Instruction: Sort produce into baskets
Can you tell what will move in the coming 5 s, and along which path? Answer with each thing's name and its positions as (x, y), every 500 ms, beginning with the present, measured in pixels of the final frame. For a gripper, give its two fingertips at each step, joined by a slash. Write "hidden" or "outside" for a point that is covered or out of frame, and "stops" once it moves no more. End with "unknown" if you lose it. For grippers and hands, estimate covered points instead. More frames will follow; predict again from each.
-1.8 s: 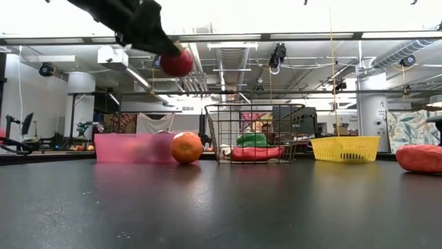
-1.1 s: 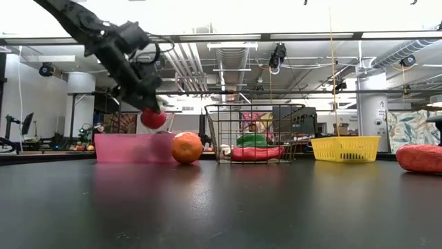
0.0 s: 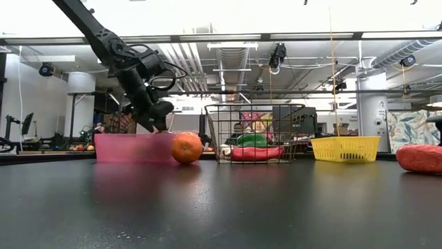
orange carrot: (421, 158) (421, 158) (421, 158) (421, 158) (421, 158) (421, 158) (421, 158) (421, 159) (418, 160) (400, 145) (313, 94)
left gripper: (152, 132)/(166, 131) (150, 124)/(163, 125) (161, 89)/(172, 81) (162, 59)/(172, 48) (160, 56)/(169, 44) (160, 59)/(170, 48) (163, 62)/(173, 52) (165, 64)/(175, 55) (165, 64)/(175, 55) (165, 64)/(175, 55) (159, 58)/(169, 41)
right gripper: outside outside (288, 39)/(293, 35) (330, 78)/(336, 75) (408, 99)/(413, 95) (441, 143)/(441, 140) (433, 152)/(440, 148) (422, 161)/(434, 156) (407, 171)/(418, 163) (365, 153)/(373, 147) (284, 89)/(291, 84)

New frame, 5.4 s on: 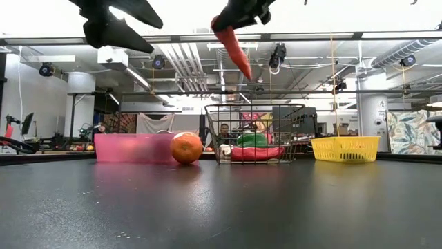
orange carrot: (231, 46) (245, 91) (263, 118) (258, 130) (254, 141) stops
left gripper: (153, 51)/(162, 27) (144, 45)/(153, 10) (145, 50)/(155, 18) (118, 62)/(131, 19) (91, 74)/(108, 19) outside outside outside outside outside (77, 45)/(88, 46)
right gripper: (213, 30)/(218, 26) (229, 80)/(233, 75) (245, 104)/(249, 100) (244, 102)/(249, 100) (243, 99)/(249, 100) (242, 97)/(247, 99) (240, 95)/(245, 98) (239, 94)/(244, 98) (239, 94)/(244, 97) (240, 88)/(244, 89) (247, 63)/(249, 53)

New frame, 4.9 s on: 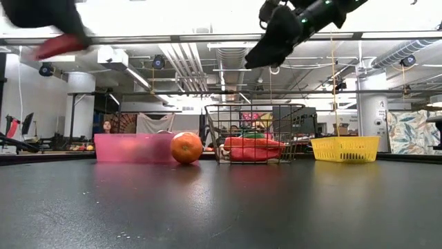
small dark red chili pepper: (61, 46) (190, 3) (216, 3) (213, 10) (213, 11) (214, 11) (267, 63) (325, 98) (339, 117) hidden hidden
left gripper: (77, 45)/(88, 46) outside (206, 0)/(214, 0) (213, 0)/(217, 0) (213, 0)/(218, 0) (213, 1)/(218, 0) (196, 11)/(201, 2) (190, 10)/(193, 4) (189, 16)/(195, 3) (188, 18)/(194, 7) (177, 41)/(180, 28)
right gripper: (245, 67)/(246, 59) (254, 49)/(262, 31) (235, 28)/(246, 5) (211, 30)/(214, 6) (209, 19)/(211, 6) (209, 12)/(211, 6) (268, 69)/(272, 63) (328, 102)/(332, 100) (342, 122)/(346, 121) (338, 124)/(345, 121) (321, 106)/(330, 106)

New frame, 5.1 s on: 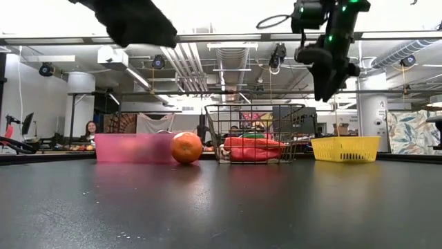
dark avocado: hidden hidden hidden hidden hidden hidden hidden (405, 129) (326, 83) (278, 45) (260, 26)
left gripper: (174, 47)/(177, 33) (166, 59)/(170, 45) (158, 70)/(163, 58) (155, 75)/(160, 64) (155, 75)/(160, 64) (155, 75)/(160, 64) (157, 73)/(162, 62) (165, 60)/(168, 48) (181, 29)/(184, 18) (190, 7)/(193, 1) (191, 4)/(193, 1)
right gripper: (317, 101)/(326, 102) (351, 100)/(362, 100) (385, 98)/(398, 98) (425, 113)/(430, 112) (441, 141)/(441, 139) (441, 164)/(441, 159) (441, 153)/(441, 148) (399, 127)/(413, 121) (309, 74)/(340, 77) (265, 32)/(287, 48) (248, 17)/(265, 26)

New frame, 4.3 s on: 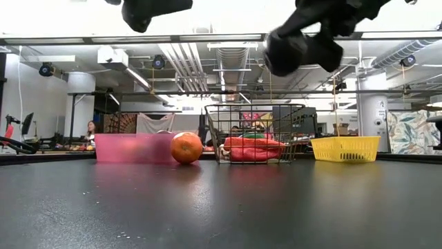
dark avocado: (285, 53) (267, 34) (250, 14) (239, 2) (246, 8) (259, 23) (265, 31) (271, 38) (270, 37) (269, 38) (258, 39)
left gripper: (190, 8)/(193, 1) (190, 5)/(193, 1) (191, 2)/(193, 0) (197, 0)/(198, 0) (212, 6)/(217, 0) (227, 21)/(240, 2) (242, 34)/(261, 6) (257, 46)/(282, 10) (257, 46)/(282, 16) (258, 45)/(281, 18) (248, 42)/(269, 20)
right gripper: (271, 37)/(296, 57) (255, 23)/(274, 35) (238, 9)/(252, 13) (228, 0)/(239, 0) (235, 1)/(244, 7) (247, 9)/(257, 19) (258, 24)/(267, 25) (269, 39)/(277, 30) (267, 39)/(276, 30) (265, 40)/(276, 30) (263, 37)/(271, 29)

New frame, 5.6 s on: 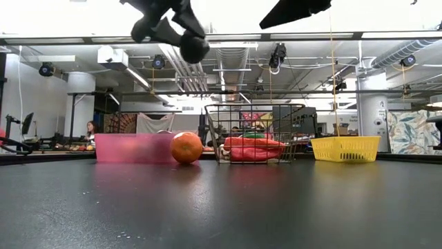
dark avocado: (194, 47) (206, 69) (219, 91) (228, 109) (226, 124) (227, 144) stops
left gripper: (185, 45)/(205, 37) (198, 66)/(216, 60) (211, 87)/(228, 84) (221, 104)/(237, 103) (221, 104)/(237, 103) (222, 86)/(236, 83) (206, 45)/(218, 36) (170, 17)/(177, 4) (101, 20)/(101, 6) (33, 37)/(28, 14) outside
right gripper: (260, 28)/(262, 22) (267, 40)/(270, 35) (274, 52)/(277, 47) (281, 62)/(284, 58) (286, 64)/(288, 61) (292, 68)/(295, 65) (336, 71)/(340, 69) (388, 71)/(392, 68) outside (441, 104)/(441, 99) (441, 109)/(441, 104)

